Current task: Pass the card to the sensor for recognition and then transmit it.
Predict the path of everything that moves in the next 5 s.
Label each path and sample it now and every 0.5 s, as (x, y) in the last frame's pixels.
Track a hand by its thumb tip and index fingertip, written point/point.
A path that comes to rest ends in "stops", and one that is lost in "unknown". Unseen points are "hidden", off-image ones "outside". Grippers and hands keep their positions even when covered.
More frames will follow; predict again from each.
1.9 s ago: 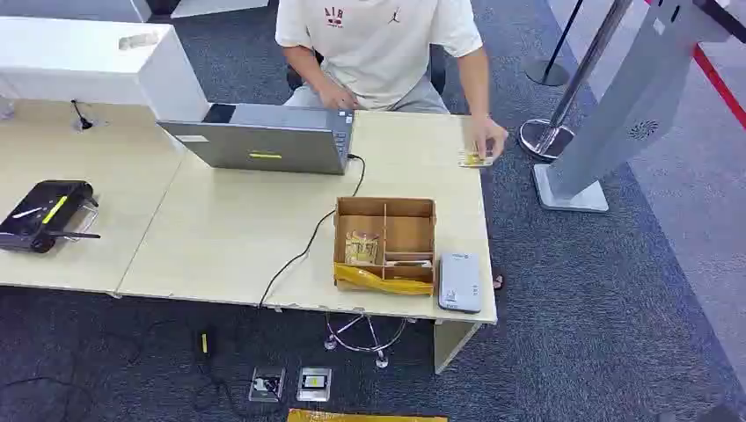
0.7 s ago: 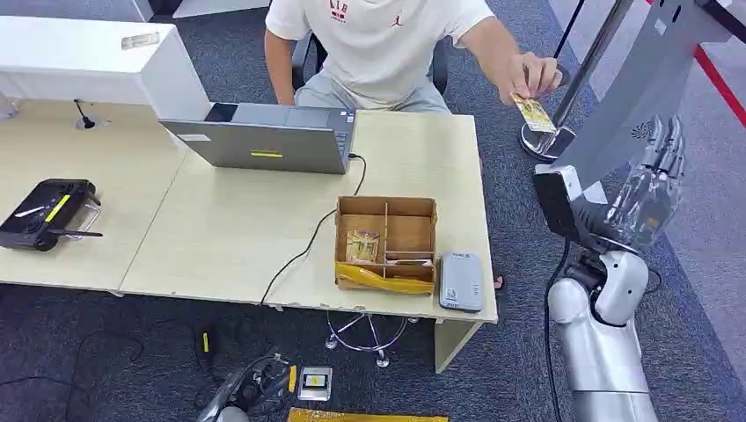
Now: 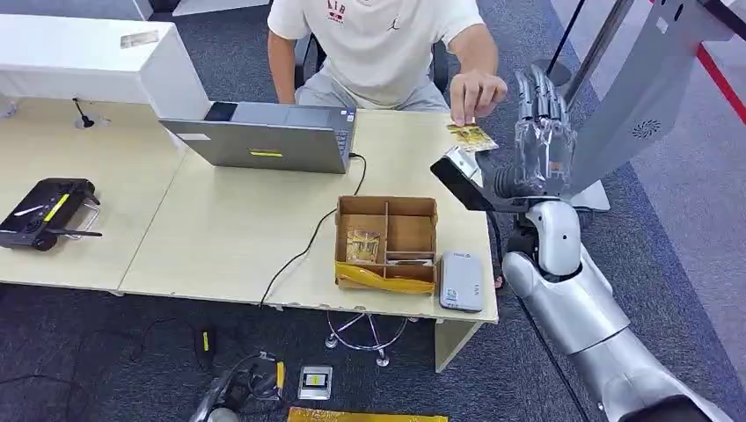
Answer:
yellow card: (472, 136) (481, 141) (485, 161) hidden hidden hidden hidden hidden (498, 200) (498, 160) (486, 133)
right robot hand: (491, 167)/(520, 73) (485, 152)/(501, 122) (485, 169)/(494, 136) (480, 205)/(486, 178) (475, 242)/(479, 219) (474, 258)/(477, 237) (476, 261)/(479, 240) (478, 265)/(481, 244) (492, 230)/(493, 206) (499, 168)/(500, 141) (487, 139)/(487, 111)
left robot hand: (277, 373)/(263, 353) (273, 366)/(258, 347) (272, 367)/(256, 349) (270, 368)/(256, 346) (268, 368)/(255, 343) (268, 368)/(257, 342) (270, 368)/(260, 342) (272, 368)/(262, 343) (274, 366)/(265, 338) (281, 360)/(272, 330) (287, 355)/(280, 324)
human hand on the right: (462, 118)/(459, 126) (471, 133)/(471, 142) (459, 190)/(476, 200) (453, 197)/(468, 209) (448, 205)/(461, 217) (447, 199)/(456, 210) (449, 184)/(453, 194) (451, 170)/(450, 177) (463, 141)/(468, 149) (469, 124)/(483, 139) (469, 134)/(482, 142)

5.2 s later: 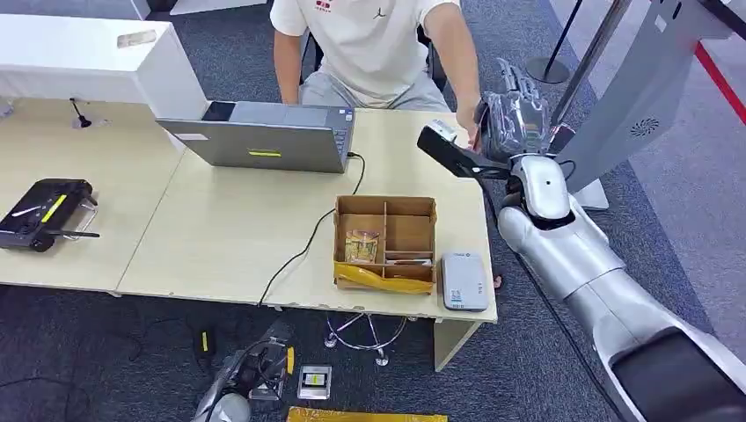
yellow card: (478, 133) (462, 131) (417, 132) (424, 138) stops
right robot hand: (480, 136)/(479, 110) (469, 136)/(472, 105) (452, 181)/(453, 117) (420, 218)/(411, 156) (402, 256)/(394, 191) (393, 279)/(388, 207) (394, 295)/(388, 225) (403, 295)/(398, 226) (409, 289)/(406, 222) (413, 283)/(409, 221) (412, 268)/(407, 233)
left robot hand: (289, 354)/(282, 322) (291, 354)/(283, 324) (287, 360)/(276, 330) (277, 366)/(267, 336) (277, 367)/(266, 337) (277, 366)/(267, 337) (280, 361)/(270, 331) stops
human hand on the right: (470, 141)/(480, 143) (457, 135)/(466, 136) (421, 120)/(427, 126) (380, 82)/(372, 92) (371, 61)/(368, 75) (374, 72)/(372, 84) stops

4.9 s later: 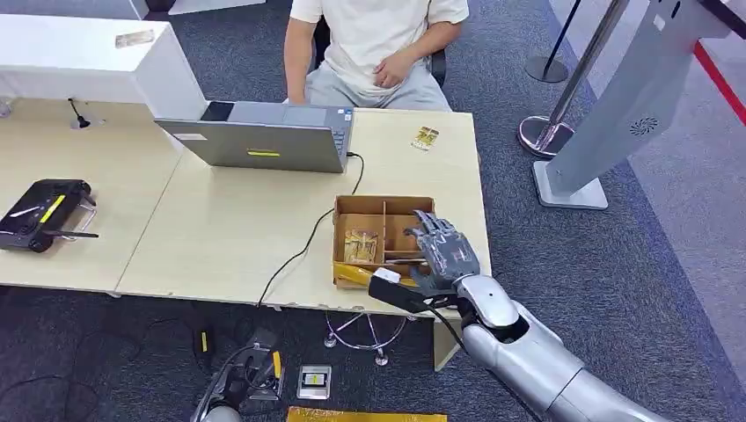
dark patterned card: (408, 256) (406, 254) (408, 255) (453, 197) (476, 141) (452, 128) (432, 152) (424, 165) (416, 178) (414, 184) (436, 182)
right robot hand: (411, 270)/(406, 231) (415, 260)/(411, 241) (417, 260)/(411, 244) (455, 197)/(448, 177) (475, 141)/(470, 120) (455, 131)/(457, 97) (438, 145)/(439, 100) outside outside outside outside
left robot hand: (276, 359)/(266, 330) (275, 359)/(265, 330) (275, 361)/(265, 332) (281, 356)/(272, 326) (288, 351)/(280, 321) (293, 344)/(286, 312) (290, 348)/(281, 316) (276, 355)/(261, 325) (261, 362)/(242, 333) (250, 366)/(226, 339) (246, 363)/(218, 336)
human hand on the right: (375, 71)/(375, 84) (375, 71)/(374, 84) (378, 48)/(373, 58) (392, 64)/(392, 79) (429, 125)/(448, 142) (439, 127)/(450, 132) (420, 143)/(429, 150) (422, 160)/(429, 169) (423, 177)/(430, 188) (425, 185)/(430, 196) (442, 170)/(443, 181)

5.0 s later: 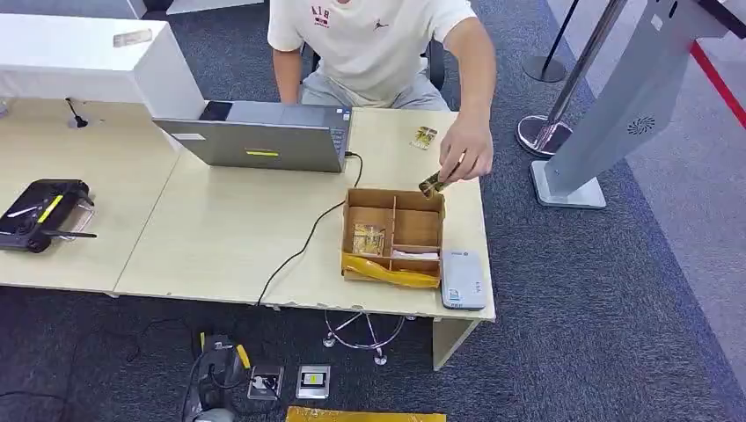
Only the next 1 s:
left robot hand: (246, 363)/(218, 336) (237, 353)/(207, 330) (239, 375)/(212, 357)
human hand on the right: (442, 170)/(443, 181) (397, 242)/(408, 253) (395, 267)/(411, 272)

